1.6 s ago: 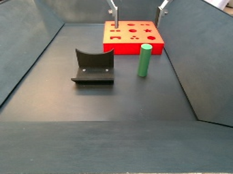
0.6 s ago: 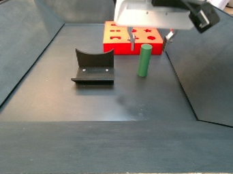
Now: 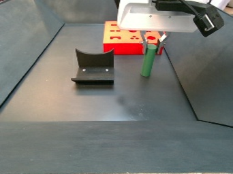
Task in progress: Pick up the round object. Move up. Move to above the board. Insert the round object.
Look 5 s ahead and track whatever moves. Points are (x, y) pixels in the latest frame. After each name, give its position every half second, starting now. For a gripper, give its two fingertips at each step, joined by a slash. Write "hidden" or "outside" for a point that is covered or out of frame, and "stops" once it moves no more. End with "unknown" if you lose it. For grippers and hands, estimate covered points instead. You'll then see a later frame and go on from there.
green cylinder peg: (149, 60) (149, 59) (149, 58) (151, 54) (158, 40) (166, 26) (171, 12) (164, 3) hidden hidden hidden
gripper: (144, 52)/(156, 52) (144, 51)/(156, 52) (144, 51)/(156, 51) (145, 45)/(157, 45) (150, 31)/(164, 32) (162, 12)/(178, 13) outside outside outside outside outside

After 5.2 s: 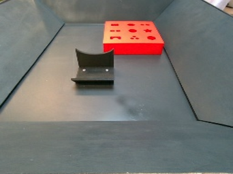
green cylinder peg: hidden (128, 0) (124, 2) (123, 6) (123, 10) (125, 13) (126, 14) (128, 15) (130, 17) (133, 18) (134, 21)
gripper: outside outside outside outside (119, 1)/(128, 1) (121, 6)/(130, 6) (122, 6)/(131, 6) (124, 7)/(133, 7) (126, 9)/(135, 9) (128, 10)/(137, 10) (129, 12)/(138, 12)

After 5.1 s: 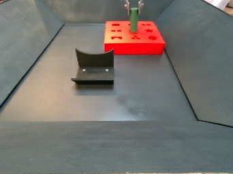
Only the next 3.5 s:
green cylinder peg: (134, 22) (134, 27) (134, 27) (134, 27) (137, 28) stops
gripper: (129, 14)/(138, 14) (129, 19)/(138, 18) (129, 19)/(138, 19) (130, 20)/(139, 19) (133, 21)/(142, 21) (134, 22)/(142, 22) stops

